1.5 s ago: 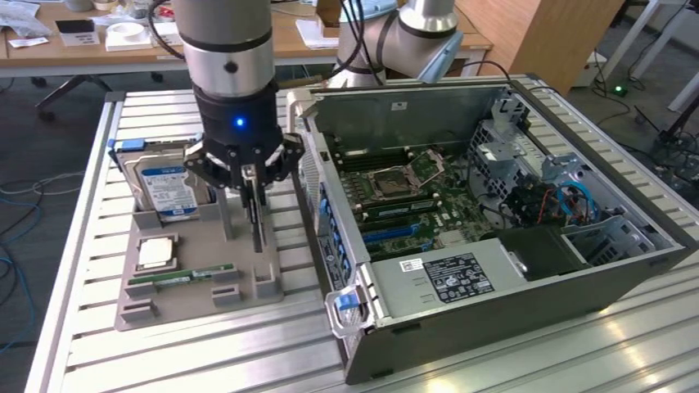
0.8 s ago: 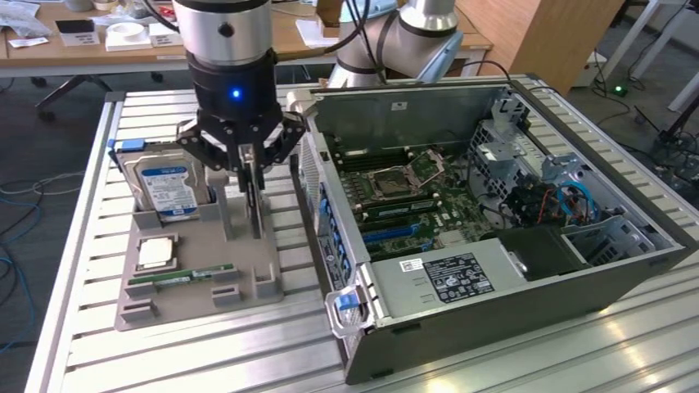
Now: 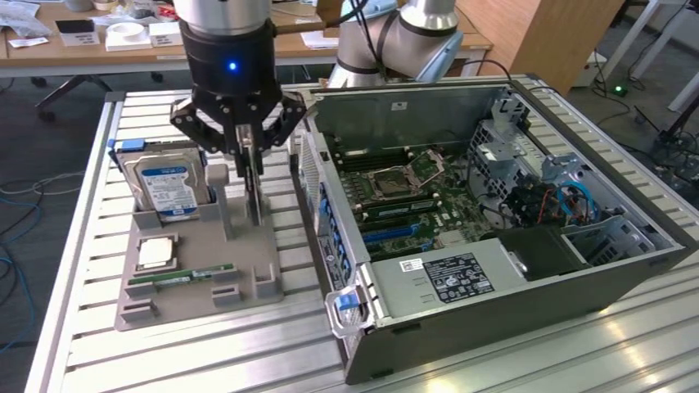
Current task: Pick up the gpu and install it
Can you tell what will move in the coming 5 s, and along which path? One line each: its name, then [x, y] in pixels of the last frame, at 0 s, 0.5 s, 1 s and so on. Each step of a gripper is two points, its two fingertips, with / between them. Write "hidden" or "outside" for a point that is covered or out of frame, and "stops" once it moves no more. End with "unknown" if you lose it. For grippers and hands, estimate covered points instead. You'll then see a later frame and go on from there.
graphics card with black fan: [250, 177] [249, 166] [248, 156] [247, 146] [246, 135] [245, 127] [245, 119] [244, 111] stops
gripper: [257, 173]/[243, 174] [255, 159]/[241, 160] [254, 143]/[239, 145] [253, 131]/[237, 132] [253, 131]/[237, 132] [253, 129]/[237, 130] [252, 120]/[235, 121] [251, 113]/[235, 114] stops

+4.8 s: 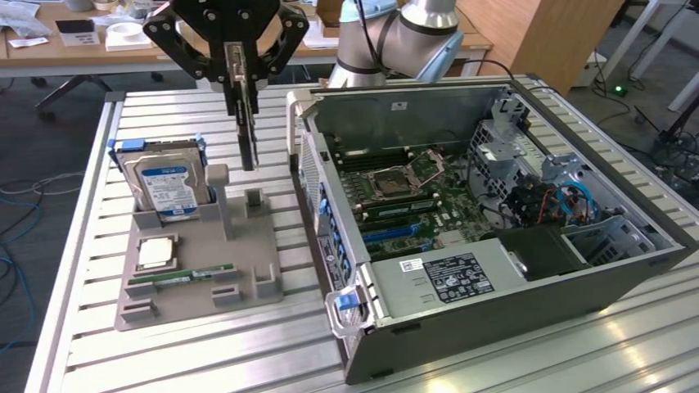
graphics card with black fan: [244, 108] [246, 108] [247, 108] [250, 108] [256, 108] [262, 107] [268, 107] [275, 107] [283, 107] [291, 106] [300, 106]
gripper: [251, 111]/[234, 112] [251, 111]/[234, 112] [256, 110]/[239, 111] [256, 110]/[239, 111] [258, 110]/[242, 111] [265, 110]/[248, 111] [272, 109]/[256, 110] [279, 109]/[263, 110] [287, 108]/[271, 109] [295, 107]/[279, 108] [303, 107]/[287, 108]

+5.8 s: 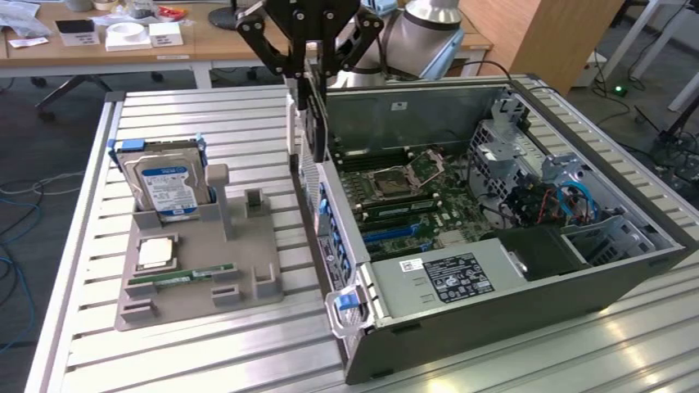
graphics card with black fan: [315, 106] [325, 105] [337, 104] [350, 104] [363, 103] [375, 102] [388, 101] [401, 100] [413, 100] [423, 99] [434, 97]
gripper: [316, 106]/[301, 107] [326, 105]/[311, 106] [337, 104]/[322, 105] [349, 103]/[334, 104] [360, 102]/[346, 103] [373, 101]/[359, 102] [385, 101]/[371, 101] [397, 100]/[384, 101] [409, 99]/[396, 100] [420, 98]/[407, 99] [432, 97]/[419, 98]

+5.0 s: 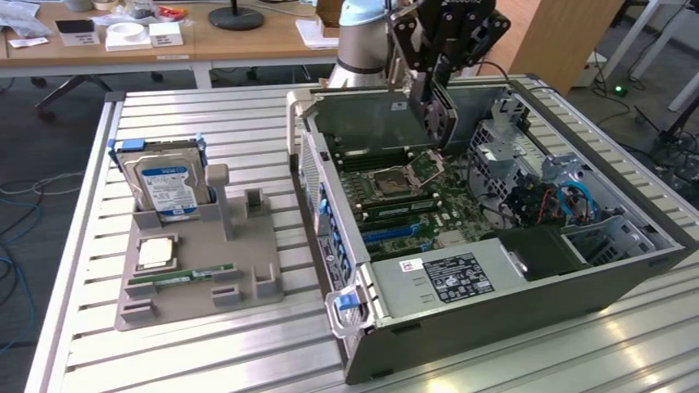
graphics card with black fan: [434, 97] [444, 96] [454, 94] [462, 93] [470, 91] [479, 90] [489, 89] [491, 88] [493, 88] [495, 88] [503, 87]
gripper: [432, 97]/[419, 98] [442, 96]/[430, 97] [453, 95]/[441, 96] [464, 95]/[452, 95] [474, 94]/[463, 95] [485, 93]/[474, 94] [495, 92]/[483, 93] [499, 92]/[488, 93] [499, 92]/[488, 93] [501, 92]/[490, 93] [510, 91]/[499, 92]

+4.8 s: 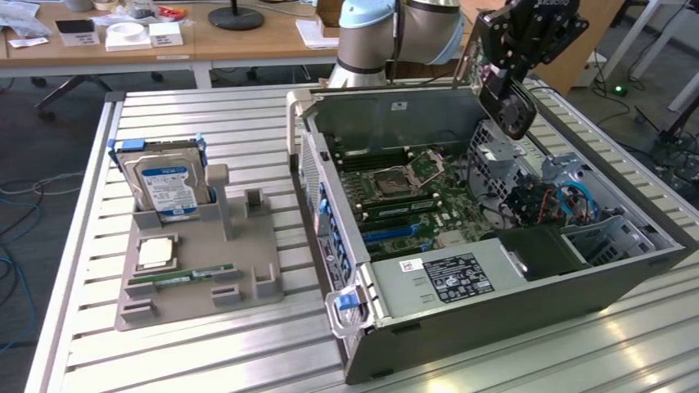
graphics card with black fan: [500, 87] [508, 86] [516, 85] stops
gripper: [506, 91]/[495, 92] [515, 91]/[504, 91] [523, 90]/[512, 91] stops

